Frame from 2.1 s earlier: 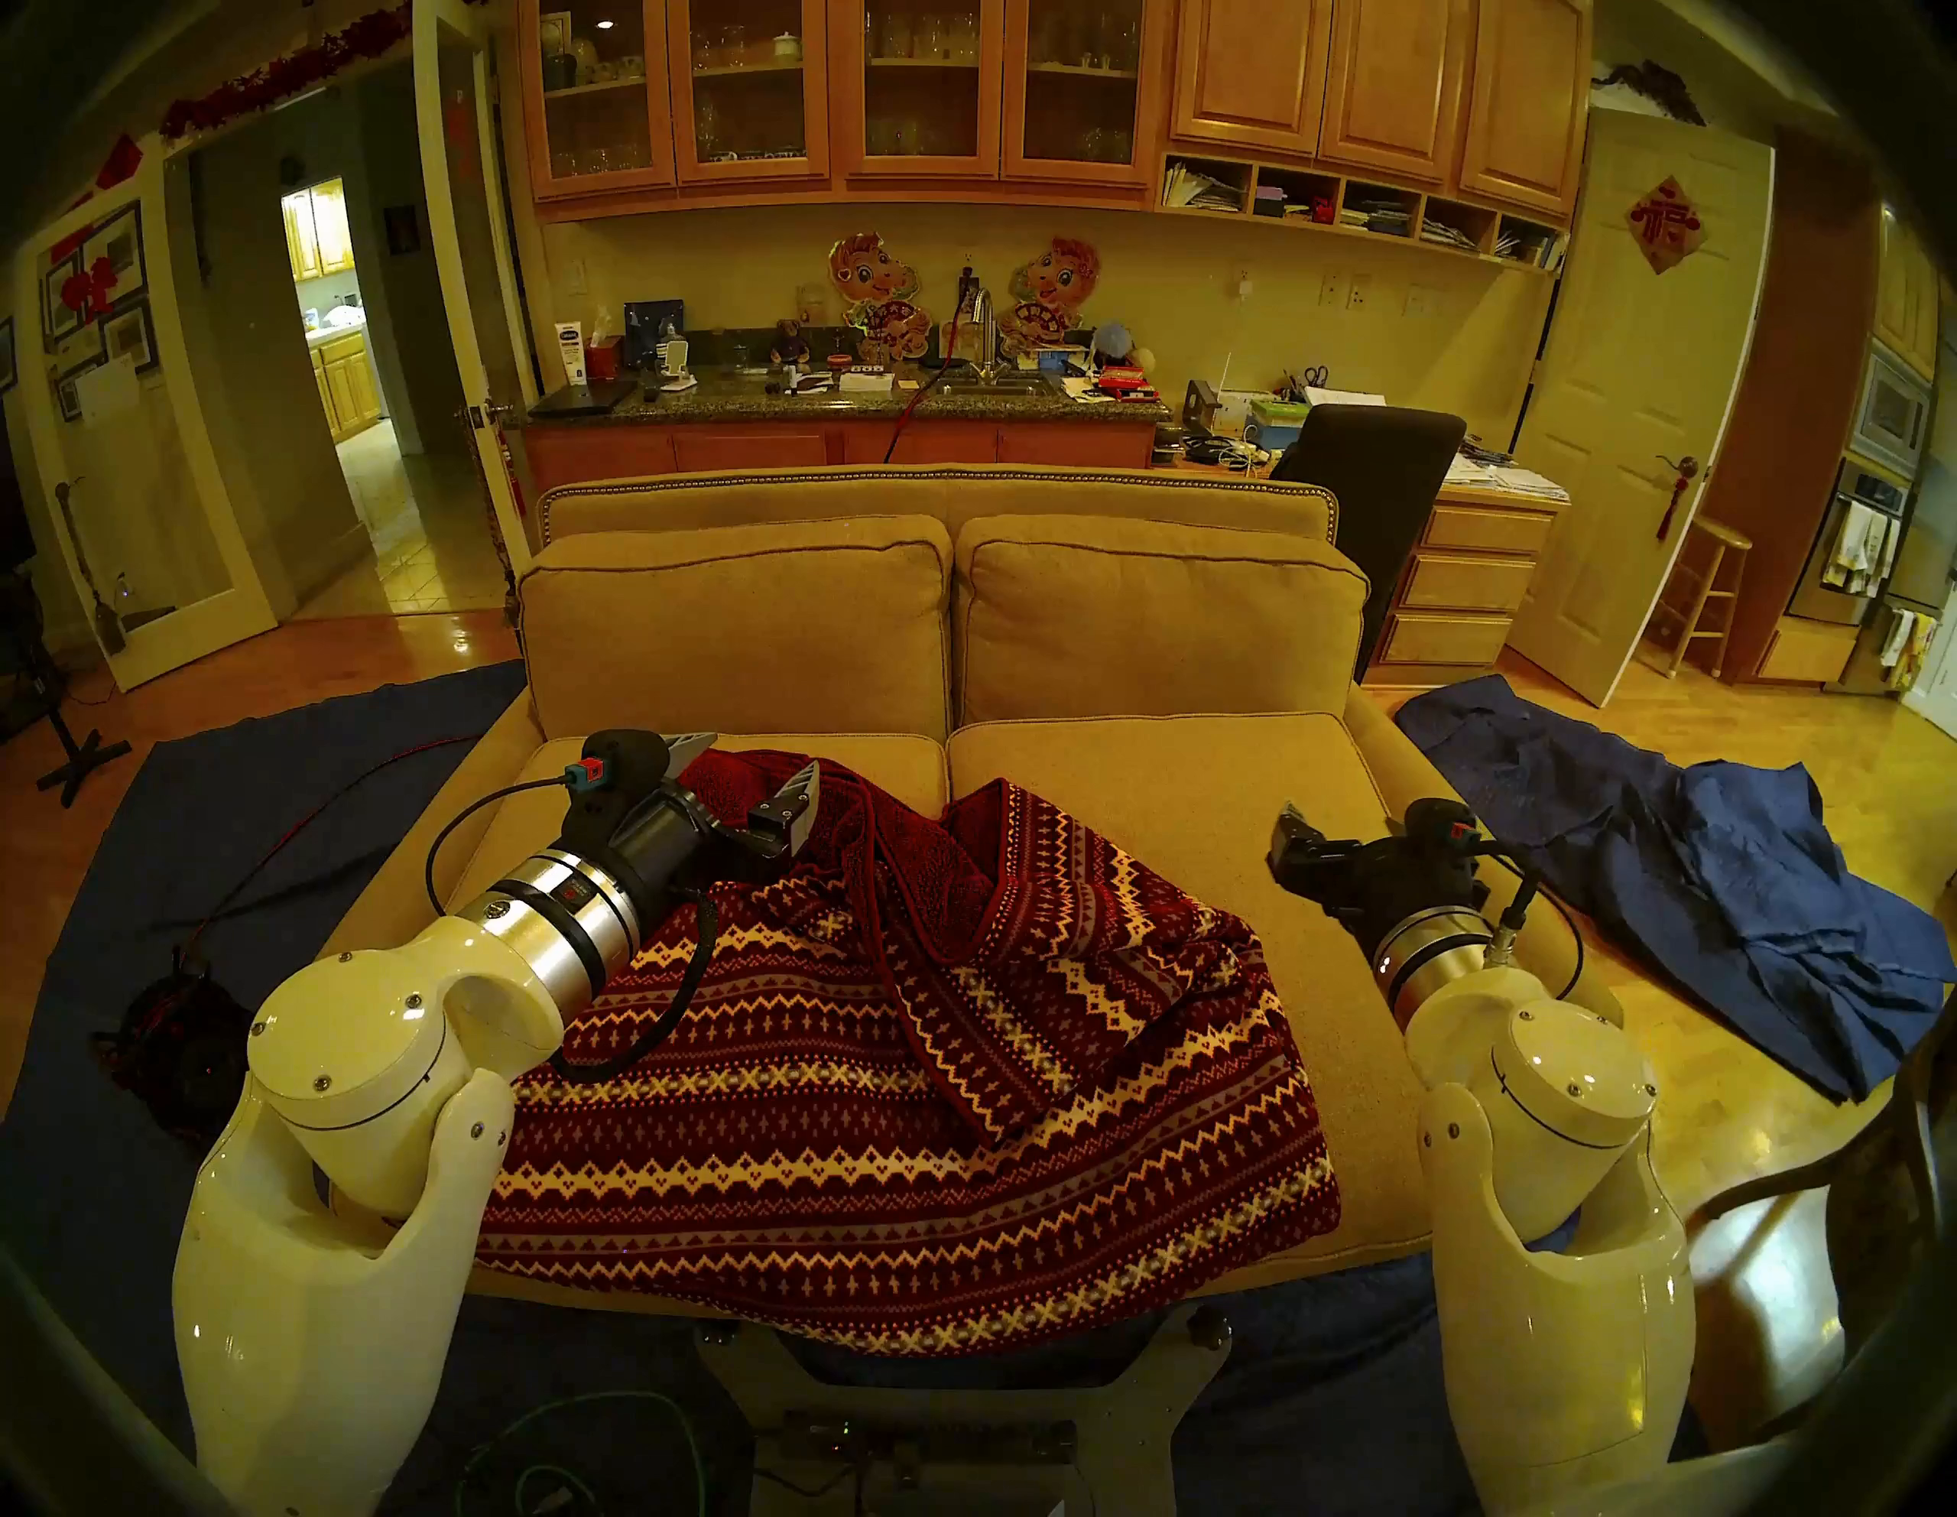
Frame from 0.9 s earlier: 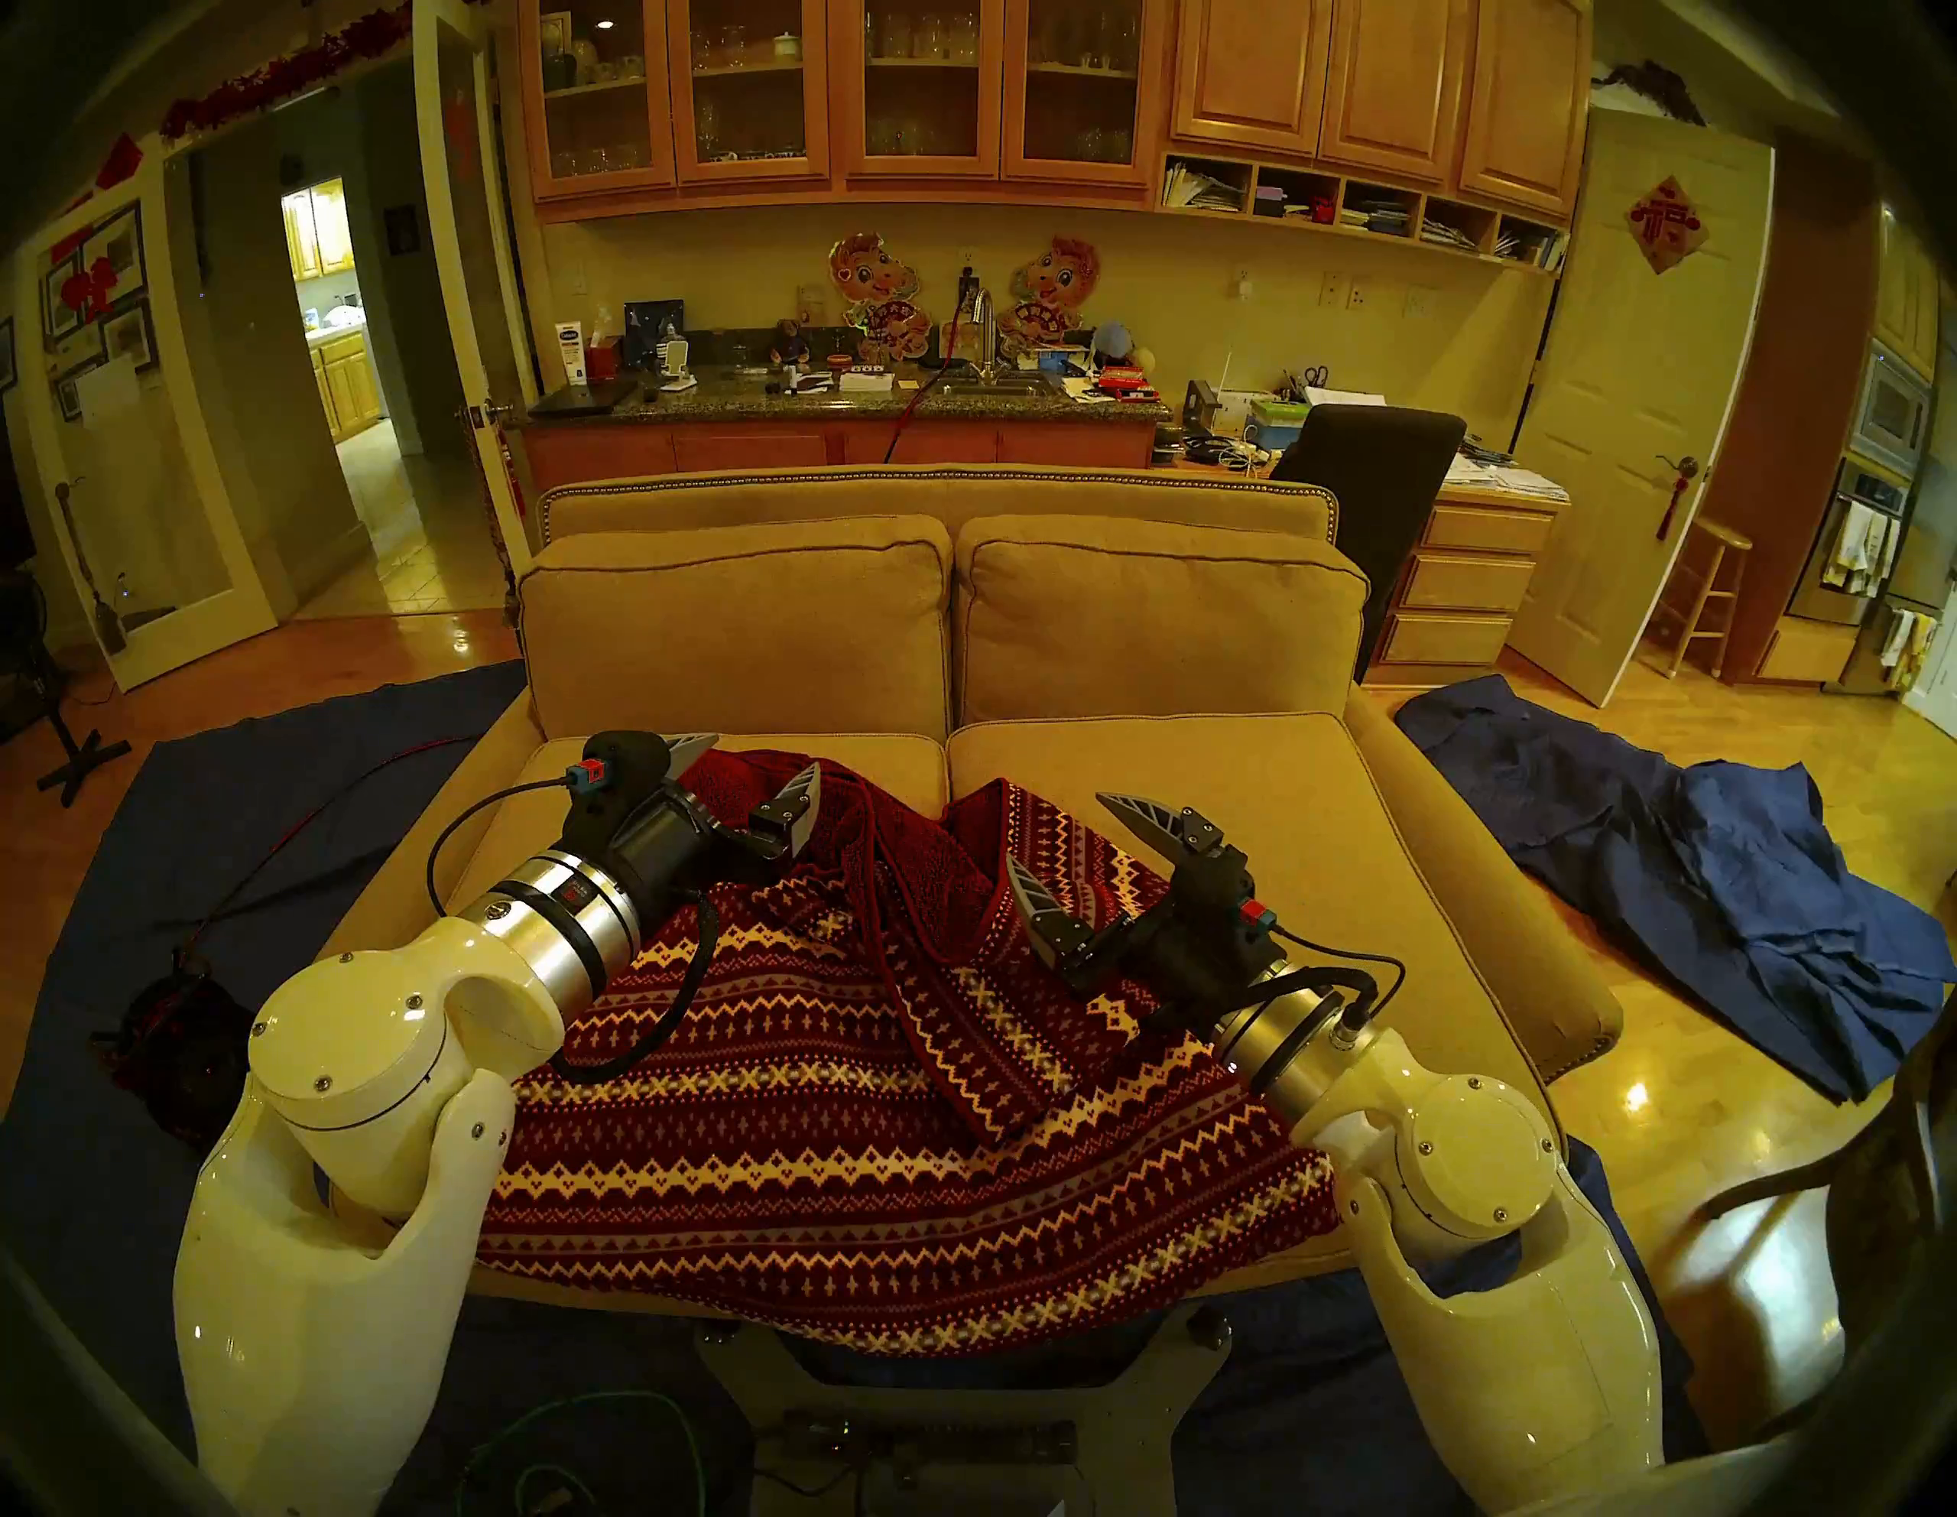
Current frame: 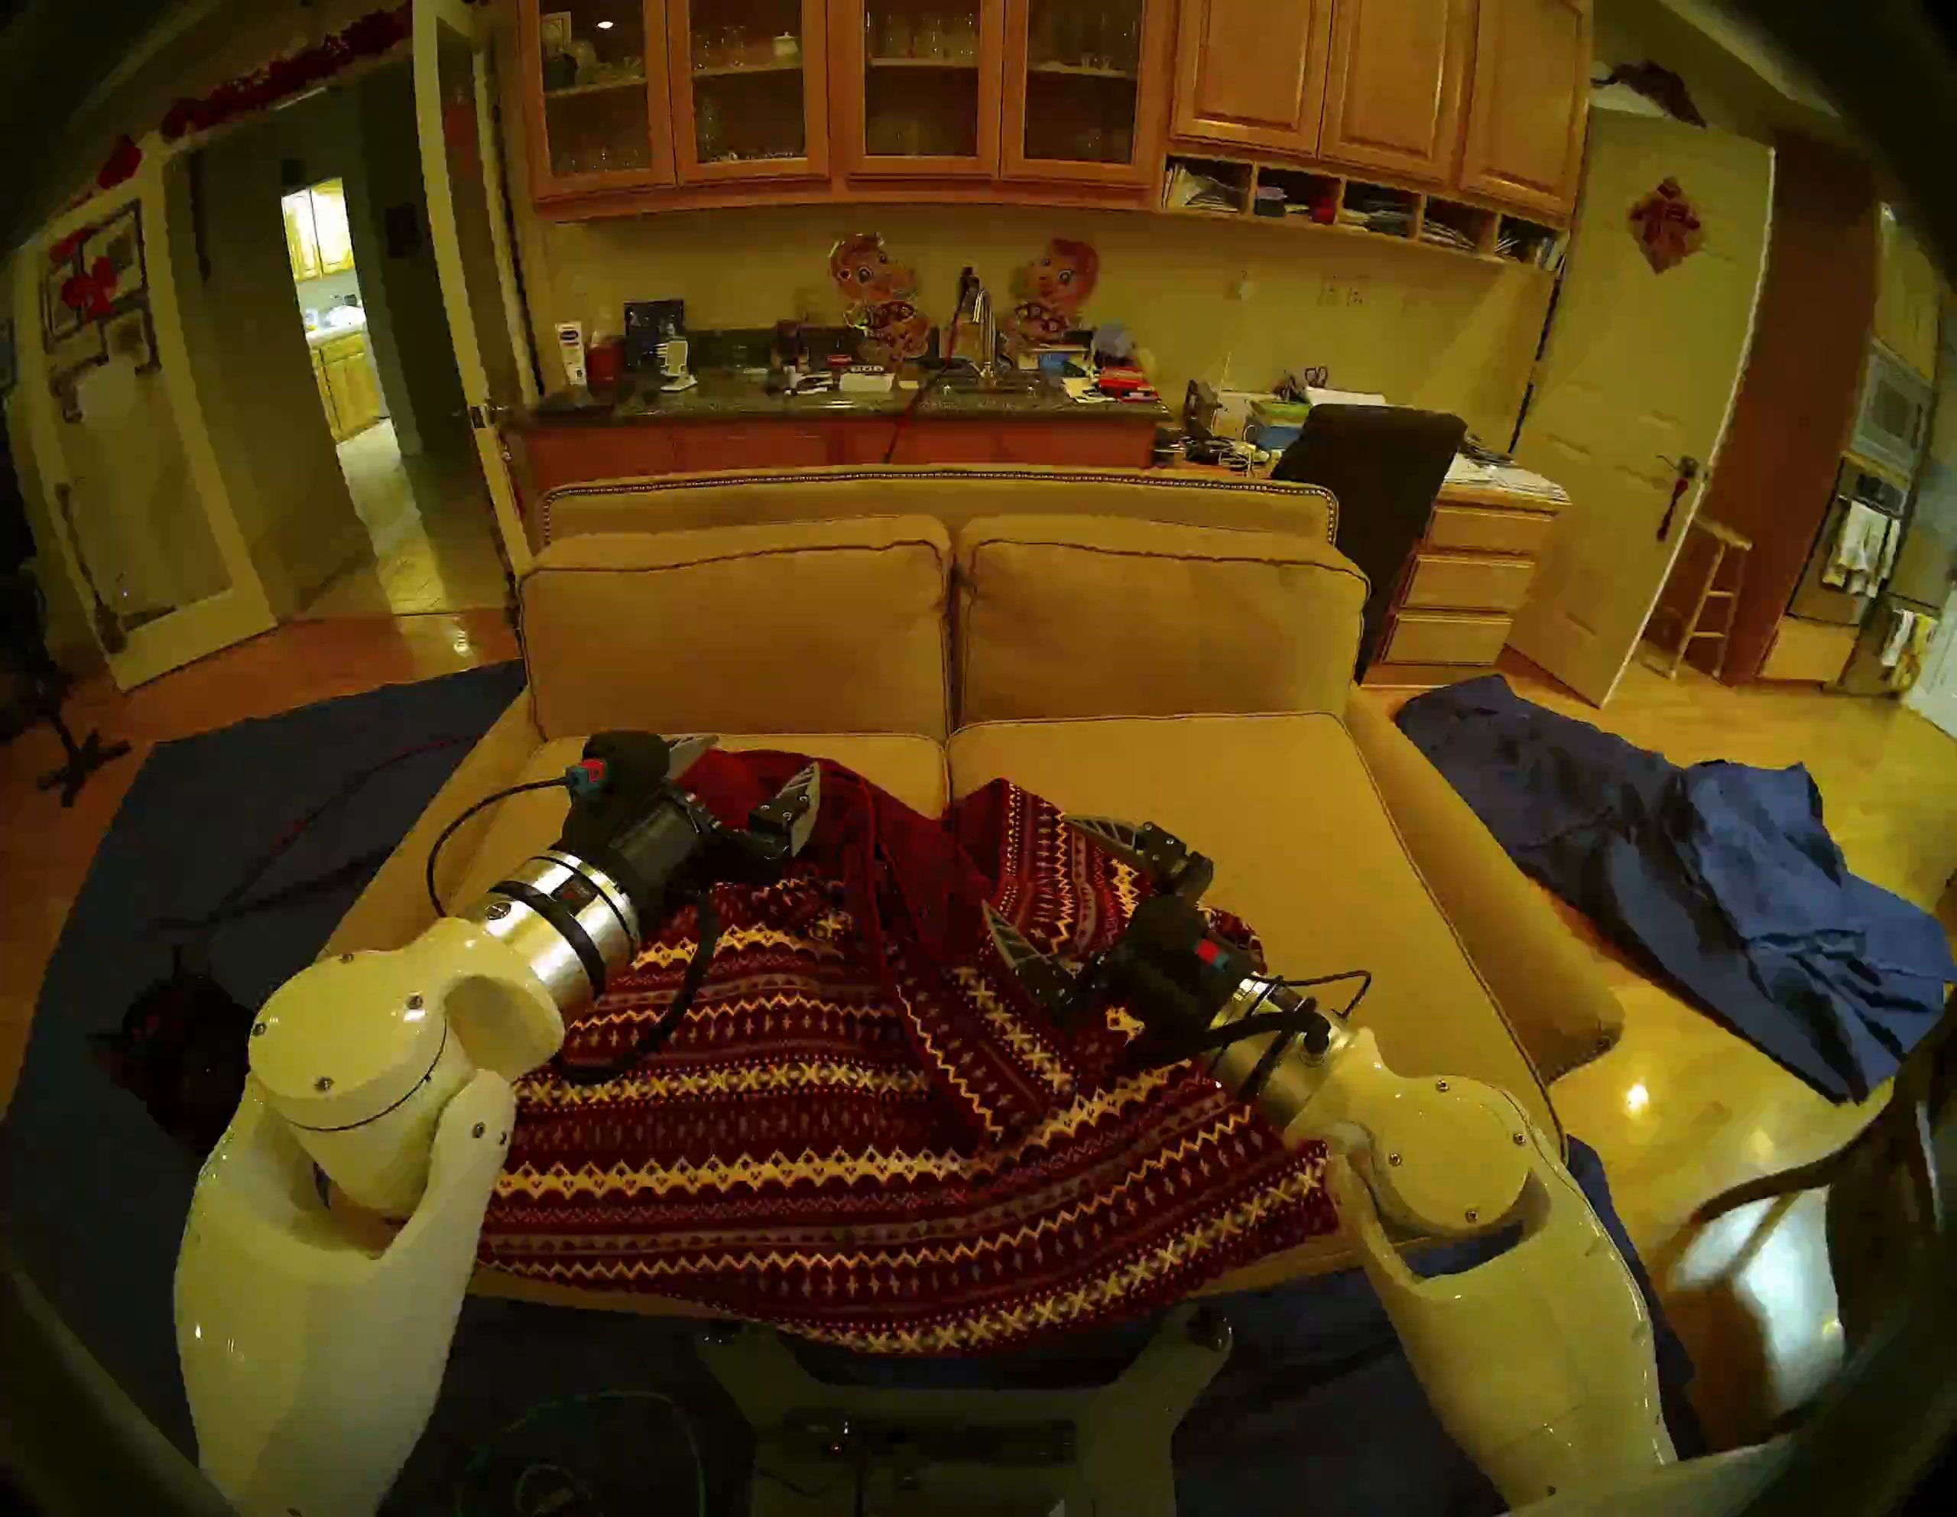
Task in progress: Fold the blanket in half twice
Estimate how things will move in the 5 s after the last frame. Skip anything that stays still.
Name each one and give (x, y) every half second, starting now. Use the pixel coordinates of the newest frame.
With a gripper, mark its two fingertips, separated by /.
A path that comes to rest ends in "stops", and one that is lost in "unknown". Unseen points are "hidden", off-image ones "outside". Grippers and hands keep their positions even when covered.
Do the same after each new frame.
robot's right gripper: (1104, 853)/(1030, 935) (1058, 878)/(1005, 974) (1052, 836)/(995, 925) (1038, 867)/(995, 960) (1044, 871)/(1015, 965) (1068, 887)/(1045, 977) (1042, 905)/(1028, 956) (1062, 871)/(1061, 873) (1093, 807)/(1091, 809) (1104, 790)/(1103, 792) (1137, 727)/(1089, 782)

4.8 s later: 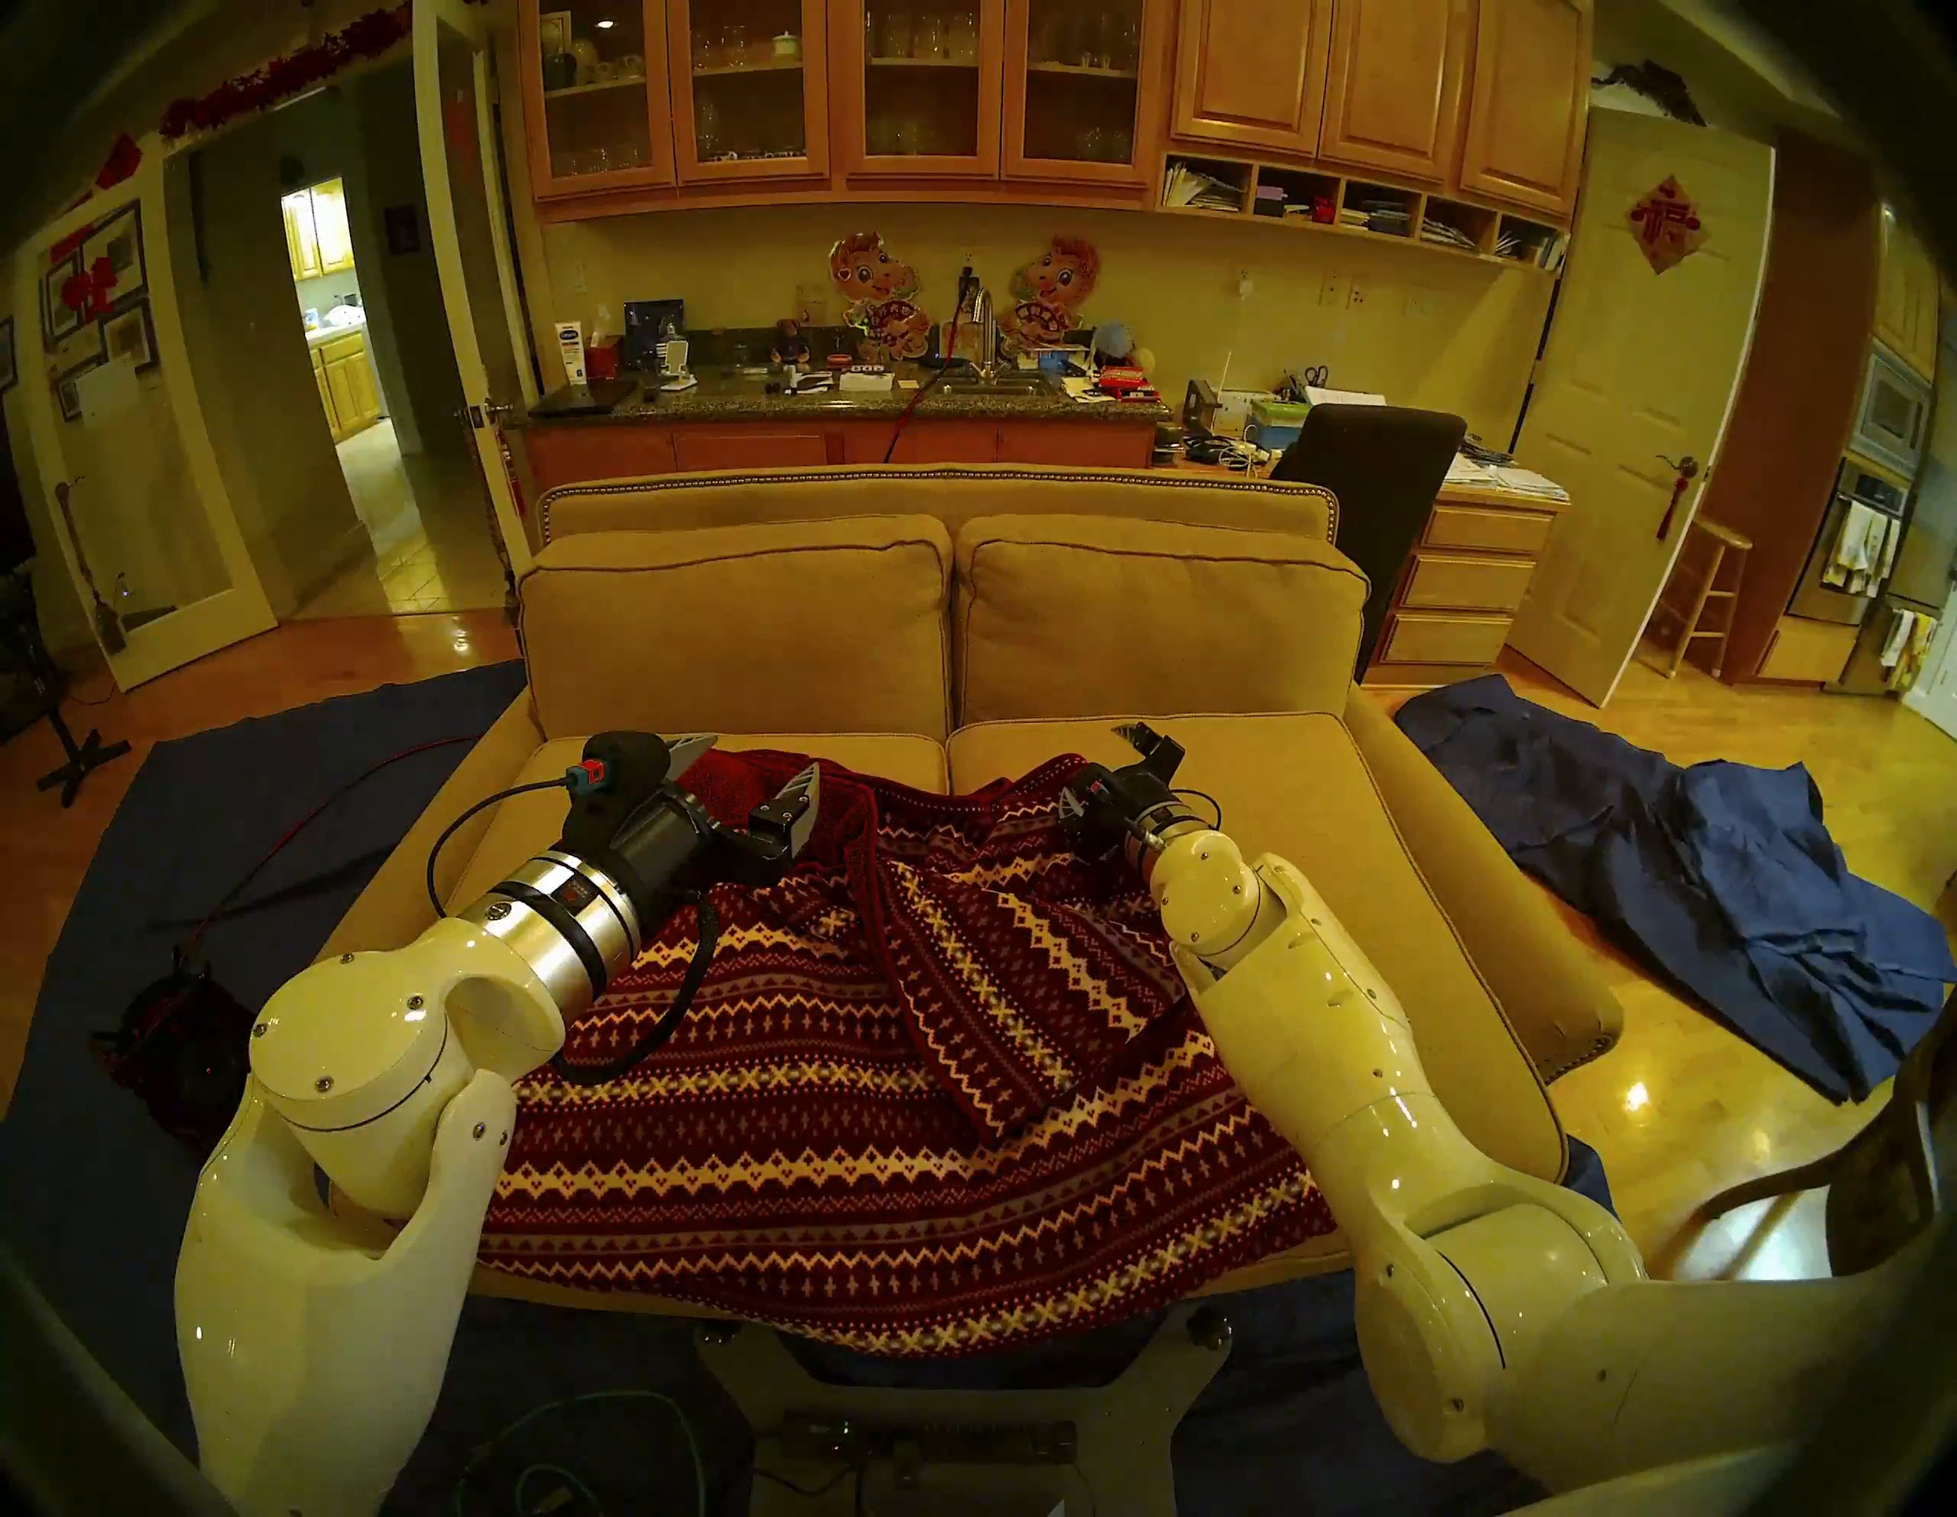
robot's right gripper: (1119, 756)/(1086, 796) (1168, 681)/(1115, 736) (1223, 712)/(1171, 772) (1230, 745)/(1177, 813) (1231, 821)/(1197, 910) (1183, 944)/(1172, 1054) (1138, 1035)/(1129, 1157) (1079, 1039)/(1058, 1152) (1070, 1027)/(1060, 1125) (1096, 1052)/(1094, 1146) (1072, 1064)/(1070, 1156)

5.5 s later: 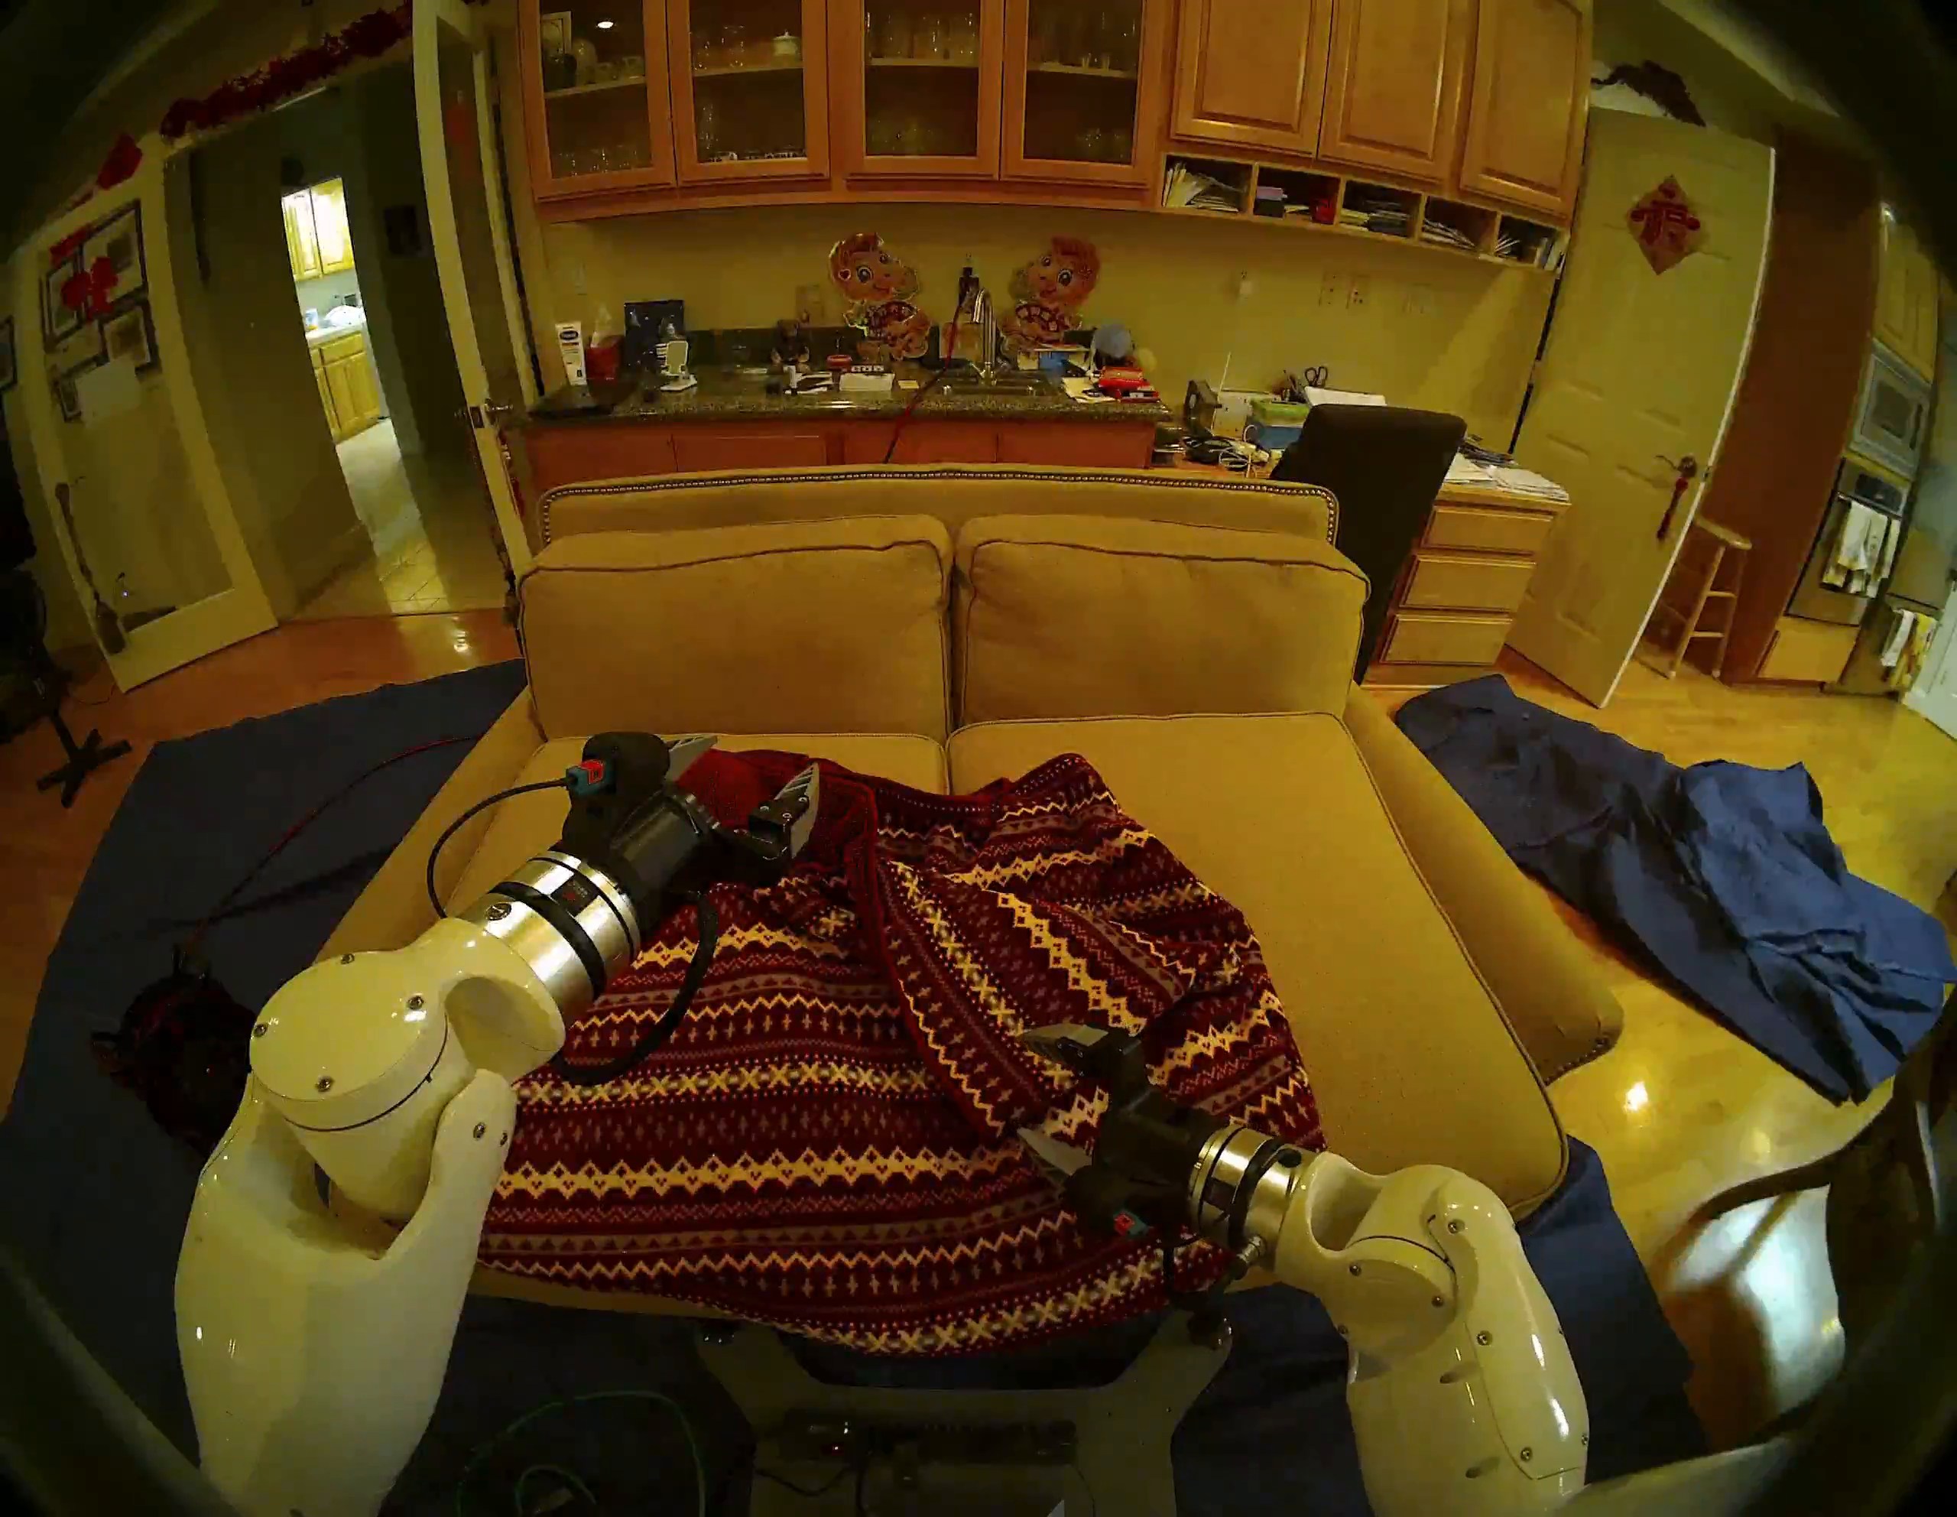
robot's right gripper: (1056, 1058)/(1058, 1147) (1042, 1060)/(1047, 1145) (1029, 1068)/(1043, 1145) (1011, 1084)/(1026, 1143) (1026, 1082)/(1028, 1092) (1033, 956)/(1033, 958) (1038, 850)/(1037, 851) (1094, 797)/(1093, 799) (1135, 791)/(1133, 793) (1130, 775)/(1128, 776) (1150, 760)/(1148, 762)

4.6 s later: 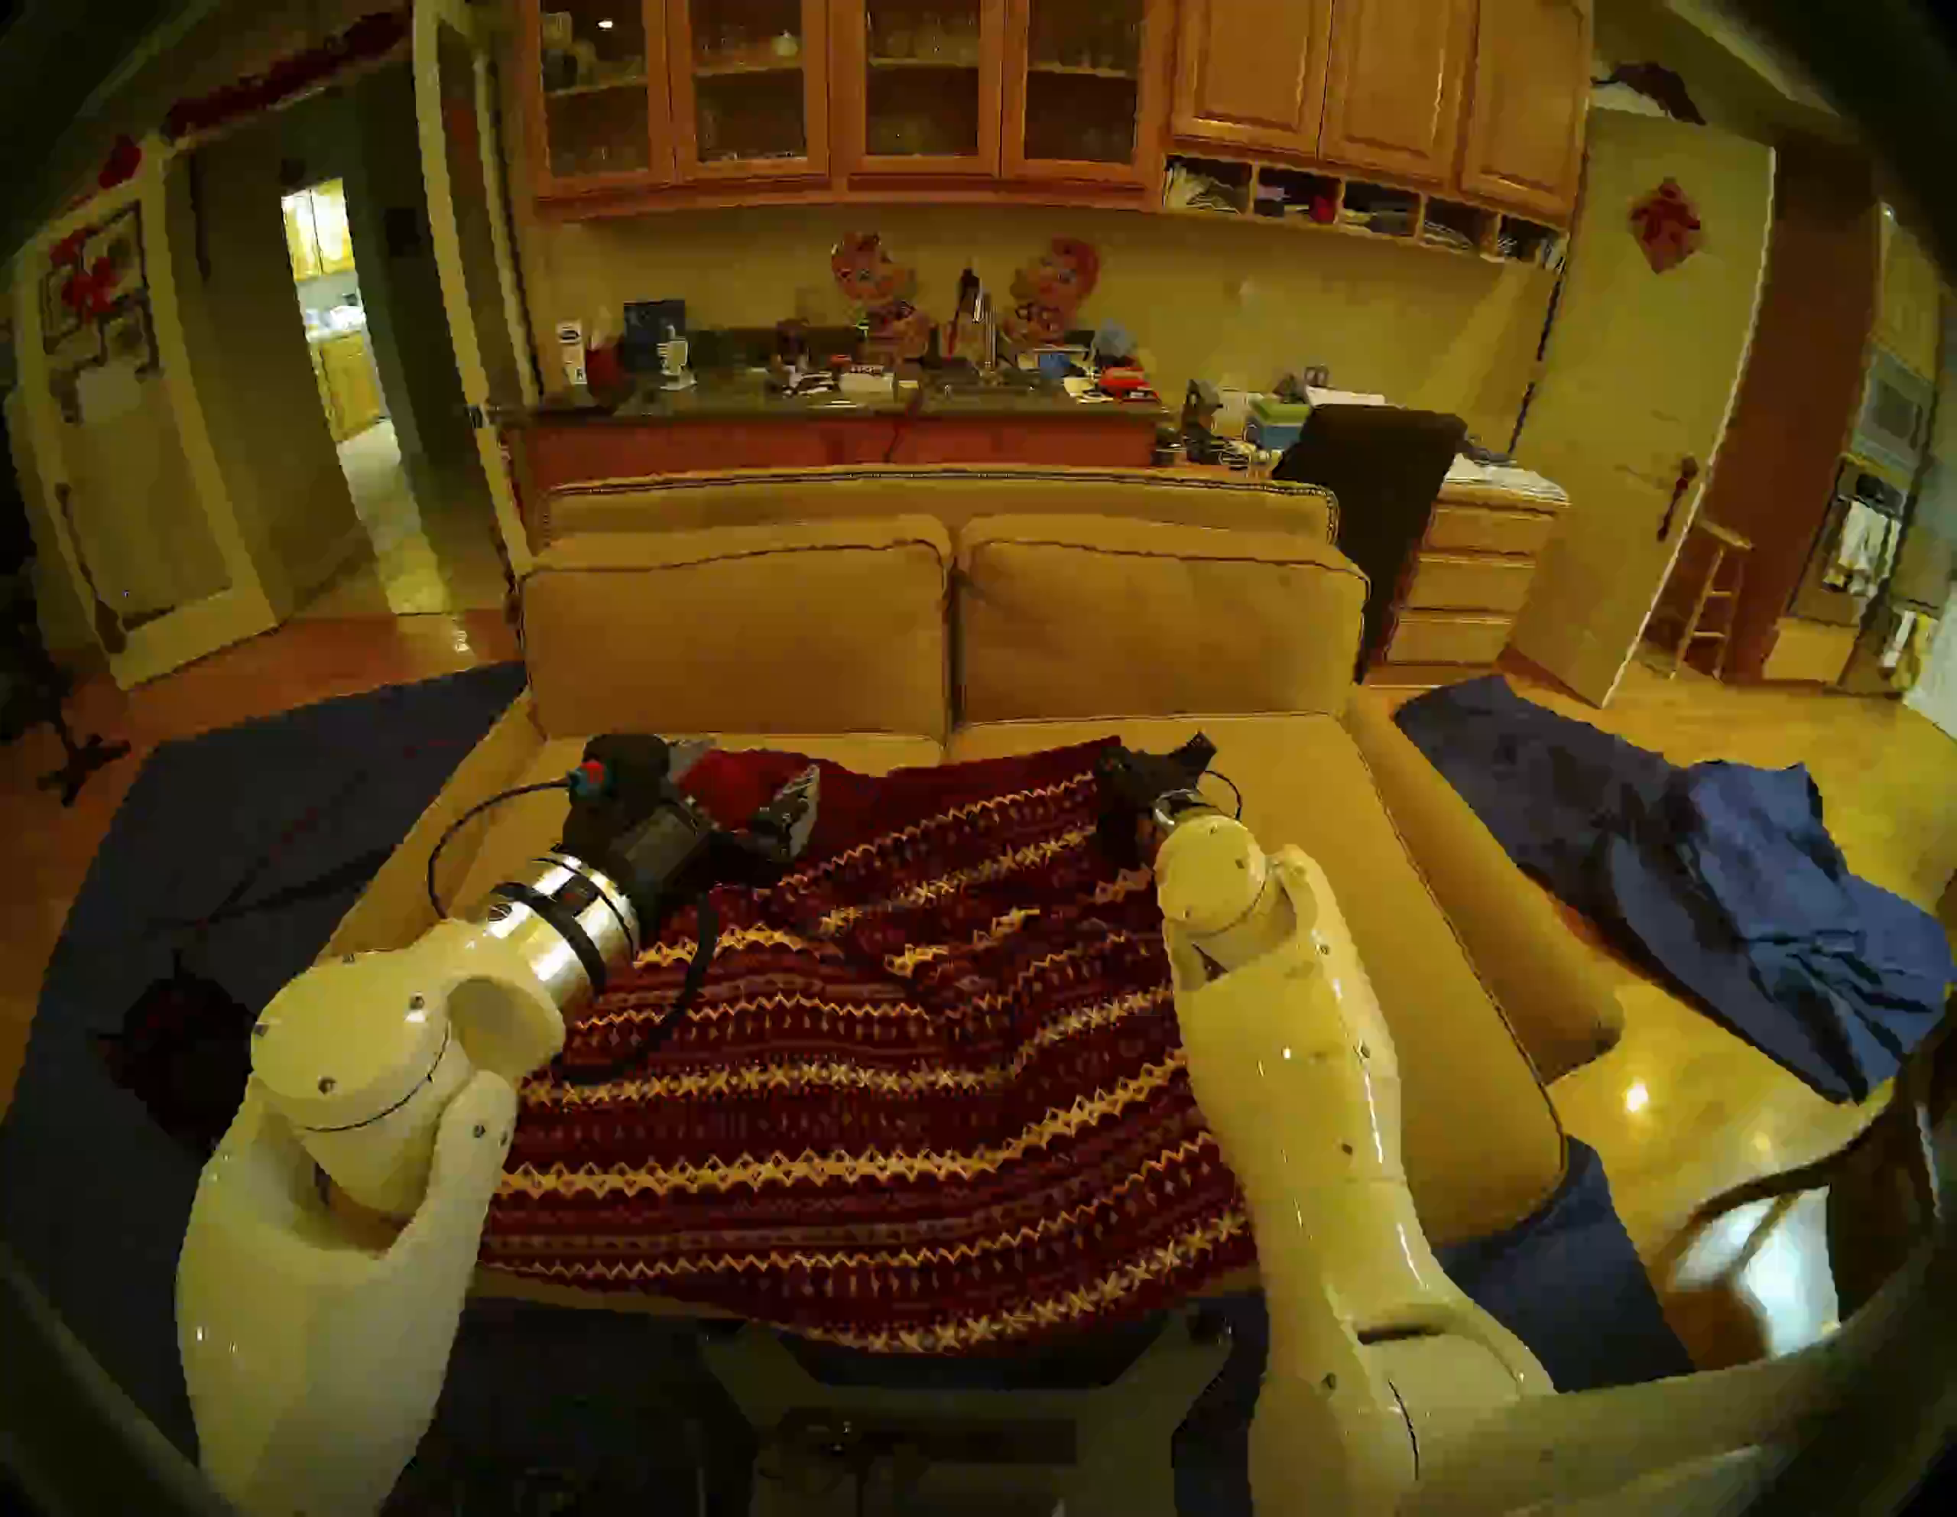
robot's right gripper: (1130, 771)/(1129, 772) (1152, 758)/(1151, 760) (1162, 736)/(1141, 752) (1217, 701)/(1161, 738) (1298, 735)/(1239, 775) (1392, 766)/(1331, 809) (1404, 840)/(1349, 892) (1400, 893)/(1351, 960) (1417, 921)/(1366, 997) (1412, 945)/(1366, 1025) (1410, 952)/(1365, 1034)

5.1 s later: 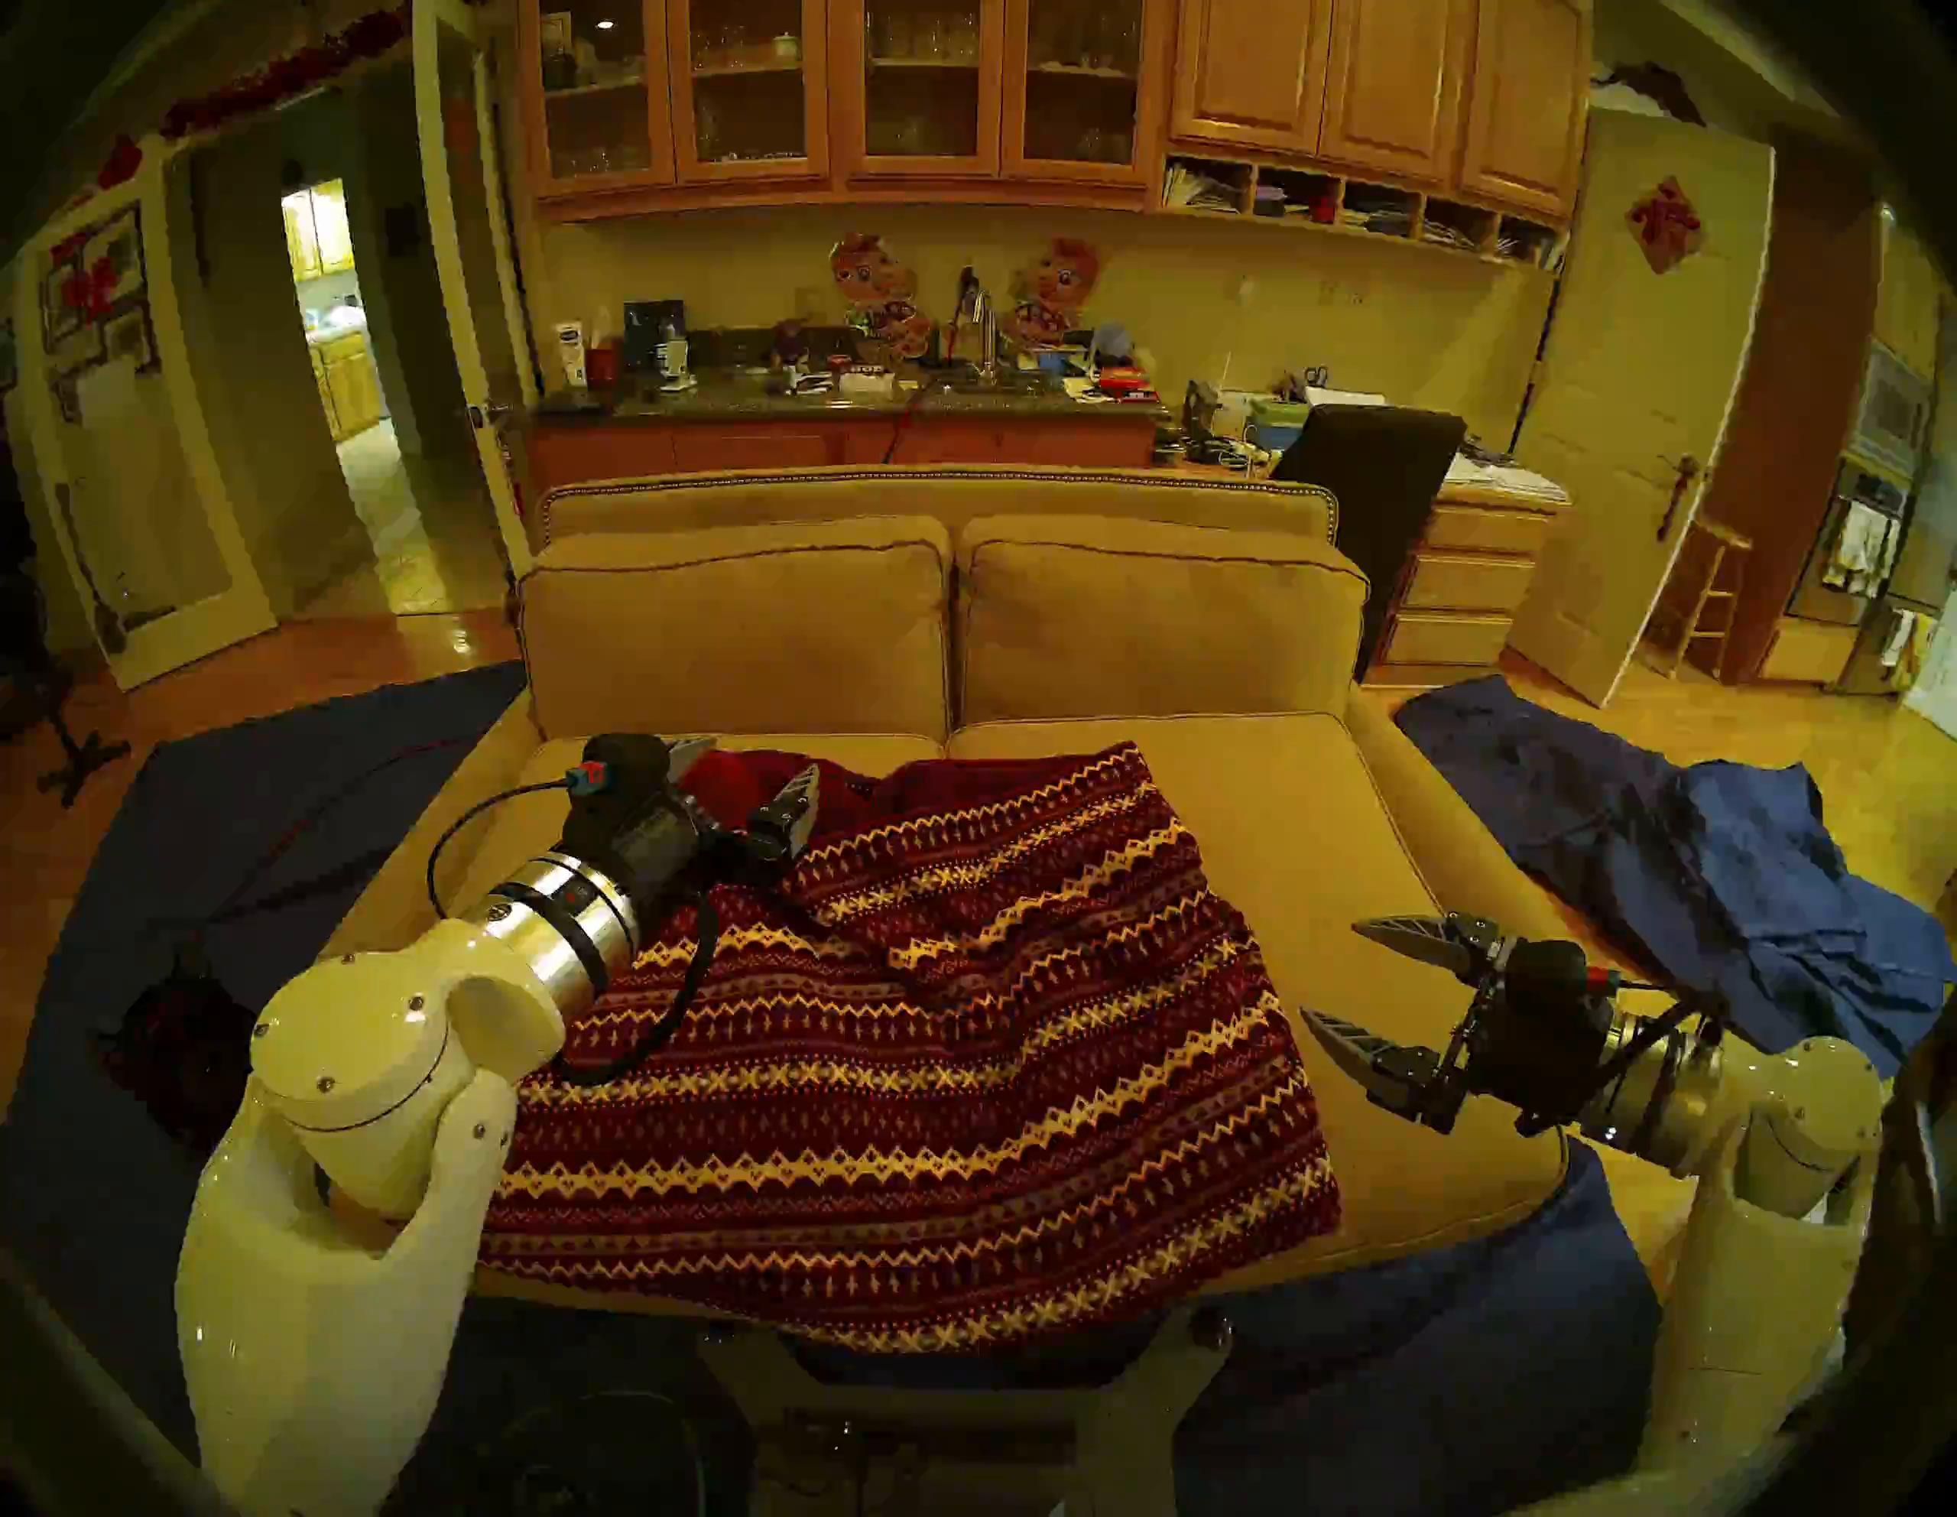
robot's left gripper: (681, 764)/(781, 795) (681, 764)/(781, 795) (681, 765)/(781, 795) (640, 817)/(748, 837) (574, 887)/(686, 903) (526, 775)/(634, 810) (584, 756)/(677, 795) (606, 726)/(695, 766) (606, 710)/(695, 752) stops
robot's right gripper: (1409, 953)/(1365, 1035) (1409, 952)/(1365, 1035) (1409, 952)/(1366, 1035) (1408, 953)/(1365, 1036) (1408, 953)/(1365, 1037) (1409, 953)/(1365, 1036) (1409, 952)/(1365, 1036) (1325, 991)/(1285, 1078) (1218, 975)/(1169, 1041) (1263, 920)/(1208, 967) (1276, 950)/(1227, 983)

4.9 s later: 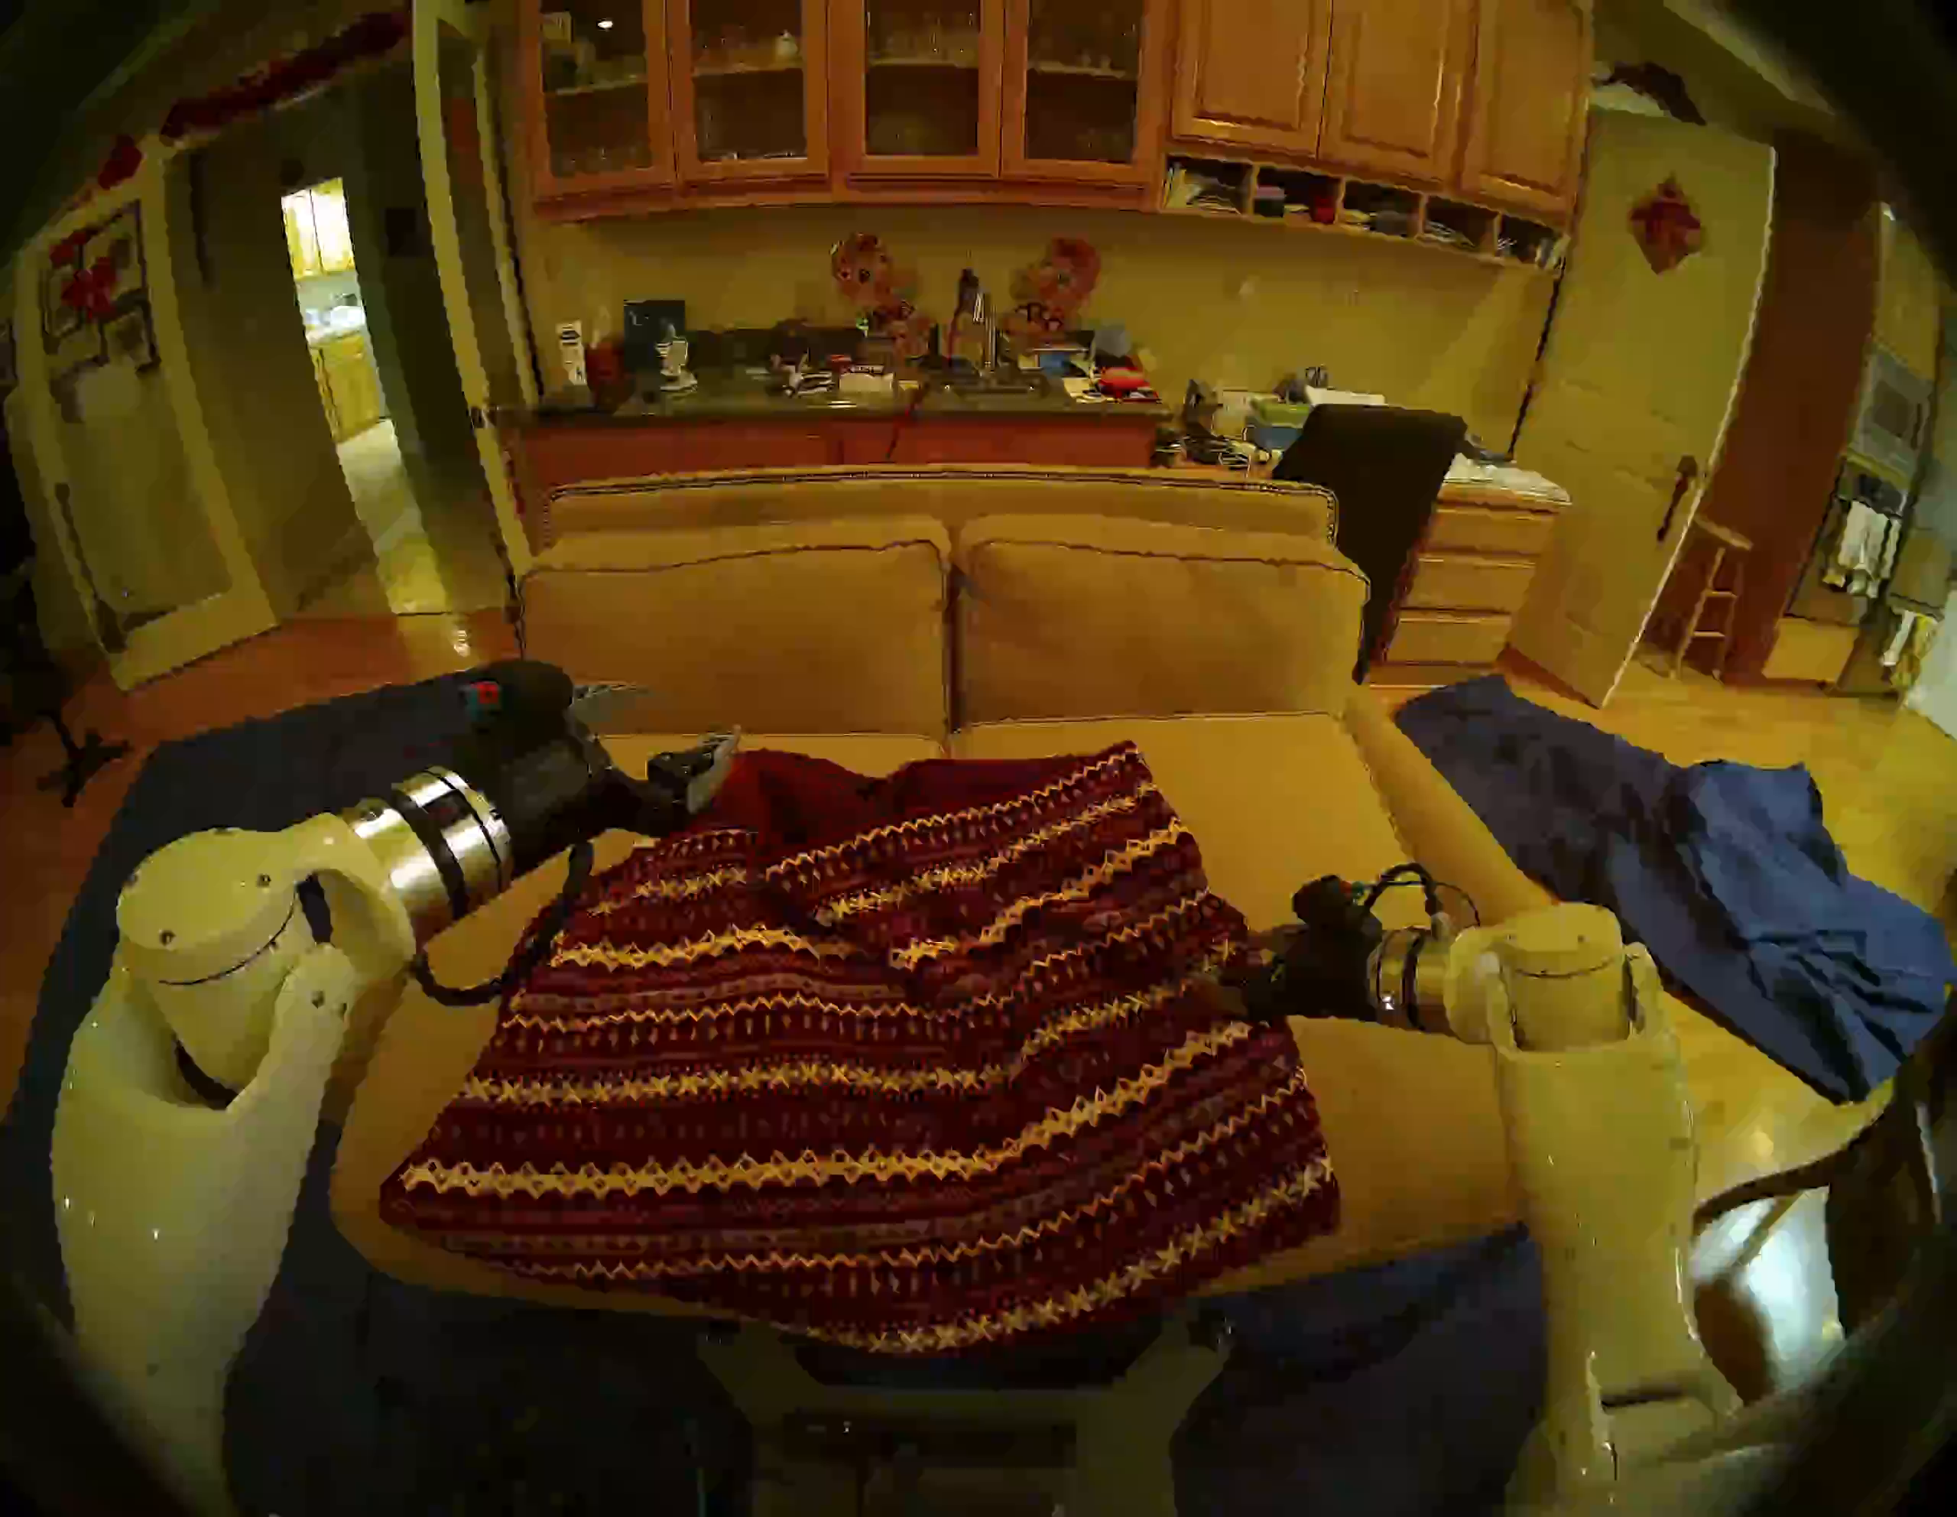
robot's right gripper: (1278, 946)/(1228, 982) (1280, 939)/(1230, 964) (1274, 951)/(1223, 966) (1266, 959)/(1213, 962) (1264, 924)/(1215, 927) (1284, 948)/(1237, 951) (1286, 960)/(1242, 965) (1261, 974)/(1220, 981) (1215, 1001)/(1173, 1015) (1190, 1001)/(1185, 1004) (1268, 937)/(1264, 939)

